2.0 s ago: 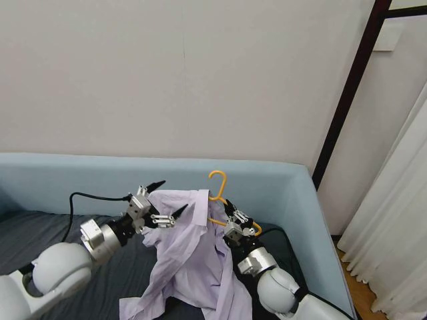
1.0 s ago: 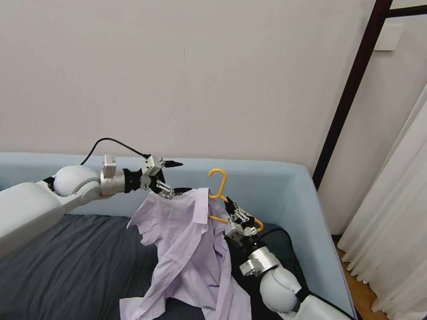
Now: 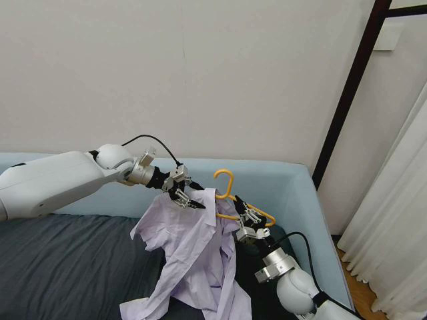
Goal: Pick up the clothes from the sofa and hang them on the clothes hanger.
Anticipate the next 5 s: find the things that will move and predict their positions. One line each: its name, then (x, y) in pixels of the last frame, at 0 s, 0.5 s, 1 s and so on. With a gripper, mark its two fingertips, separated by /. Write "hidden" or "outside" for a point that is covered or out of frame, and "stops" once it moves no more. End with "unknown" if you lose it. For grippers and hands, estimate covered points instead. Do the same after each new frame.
lavender shirt: (194, 259) (193, 260) (193, 261) (188, 263) (182, 272) (178, 274) (174, 276) (171, 278) (171, 279) (172, 278) (175, 273)
orange clothes hanger: (222, 203) (220, 205) (222, 209) (208, 210) (189, 221) (184, 226) (179, 231) (176, 236) (177, 238) (173, 238) (167, 233)
robot's left gripper: (203, 192)/(203, 206) (203, 202)/(203, 205) (204, 204)/(204, 206) (195, 208)/(195, 209) (175, 223)/(175, 224) (161, 233)/(161, 235) (159, 241)/(160, 242) (161, 236)/(161, 238) (162, 239)/(162, 241) (158, 242)/(158, 244) (153, 236)/(153, 238)
robot's right gripper: (237, 199)/(236, 200) (234, 200)/(233, 201) (236, 203)/(235, 204) (264, 212)/(249, 222) (258, 249)/(235, 263) (224, 242)/(210, 262) (215, 251)/(207, 268) (213, 254)/(209, 267) (211, 260)/(211, 262) (215, 262)/(215, 262) (229, 242)/(229, 242)

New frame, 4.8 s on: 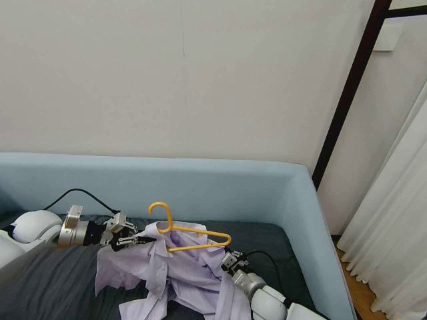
lavender shirt: (175, 276) (176, 267) (177, 259) (179, 250) (179, 242) (194, 215) (214, 199) (219, 197) (225, 202) (234, 212) (235, 225)
orange clothes hanger: (168, 235) (164, 229) (160, 222) (156, 216) (168, 192) (195, 155) (221, 139) (225, 138) (235, 145) (245, 160) (240, 180)
robot's left gripper: (154, 237)/(154, 239) (139, 240)/(139, 242) (134, 231)/(134, 233) (140, 218)/(141, 219) (152, 200)/(153, 201) (175, 160)/(176, 162) (204, 138)/(205, 140) (205, 138)/(206, 140) (211, 147)/(212, 149) (218, 158)/(218, 160) (217, 179)/(217, 181)
robot's right gripper: (224, 250)/(224, 251) (228, 224)/(228, 224) (232, 199)/(232, 199) (240, 179)/(240, 179) (229, 185)/(229, 185) (213, 209)/(213, 209) (215, 207)/(215, 208) (243, 209)/(235, 216) (294, 158)/(266, 174) (318, 143)/(295, 168) (295, 171)/(281, 199)

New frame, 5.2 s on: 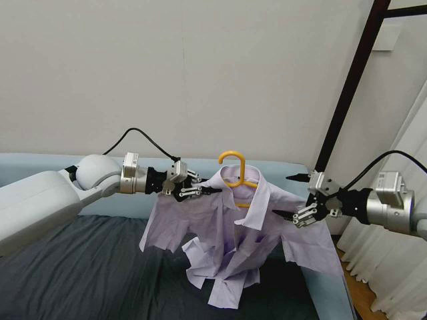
lavender shirt: (238, 229) (235, 235) (236, 241) (239, 240) (242, 228) (240, 218) (234, 208) (232, 200) (234, 195) (236, 190) (249, 189)
orange clothes hanger: (241, 189) (240, 195) (240, 203) (242, 198) (245, 180) (243, 164) (238, 147) (235, 135) (235, 130) (236, 124) (250, 124)
robot's left gripper: (218, 187)/(218, 189) (217, 193)/(217, 196) (218, 198)/(218, 201) (211, 182)/(212, 193) (187, 173)/(194, 204) (178, 170)/(199, 193) (182, 168)/(207, 177) (198, 153)/(224, 160) (209, 153)/(223, 156) (218, 144)/(218, 144) (203, 141)/(207, 142)
robot's right gripper: (287, 180)/(275, 209) (272, 196)/(266, 208) (267, 212)/(266, 215) (272, 211)/(271, 214) (273, 194)/(272, 196) (267, 183)/(265, 185) (262, 156)/(261, 157) (260, 146)/(259, 147) (262, 144)/(261, 145) (263, 132)/(261, 133) (262, 128)/(260, 129)

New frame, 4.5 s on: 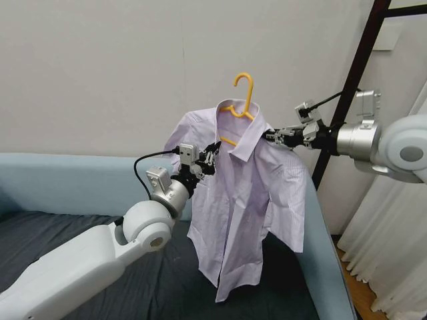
lavender shirt: (236, 190) (249, 189) (262, 188) (276, 187) (301, 171) (327, 154) (350, 141) (369, 147) (360, 133) (361, 129) (361, 125)
orange clothes hanger: (236, 124) (250, 124) (265, 123) (280, 123) (316, 101) (352, 80) (388, 62) (416, 63) (390, 41) (390, 37) (390, 33)
robot's left gripper: (218, 144)/(218, 144) (203, 141)/(207, 142) (171, 169)/(192, 175) (113, 213)/(145, 211) (97, 249)/(133, 243) (109, 262)/(144, 254) (109, 265)/(143, 255) (115, 266)/(148, 256) (110, 265)/(143, 254) (106, 265)/(139, 254) (97, 263)/(132, 254)
robot's right gripper: (263, 132)/(261, 133) (262, 128)/(260, 129) (282, 119)/(280, 119) (301, 131)/(299, 131) (342, 111)/(340, 111) (380, 81)/(377, 81) (404, 60)/(401, 61) outside (409, 35)/(405, 36) (408, 27)/(405, 28) (399, 37)/(396, 37)

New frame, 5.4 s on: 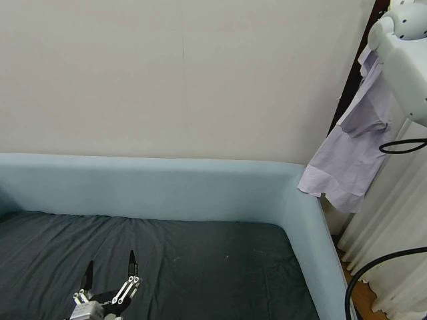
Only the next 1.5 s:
lavender shirt: (362, 121) (354, 120) (344, 119) (358, 111)
orange clothes hanger: (390, 30) (386, 35) (379, 39) (382, 42)
robot's left gripper: (93, 263)/(130, 253) (88, 269)/(126, 258) (87, 274)/(125, 262) (89, 280)/(126, 268)
robot's right gripper: (396, 35)/(393, 35) (395, 36)/(383, 38) (375, 15)/(340, 21) (289, 123)/(262, 126)

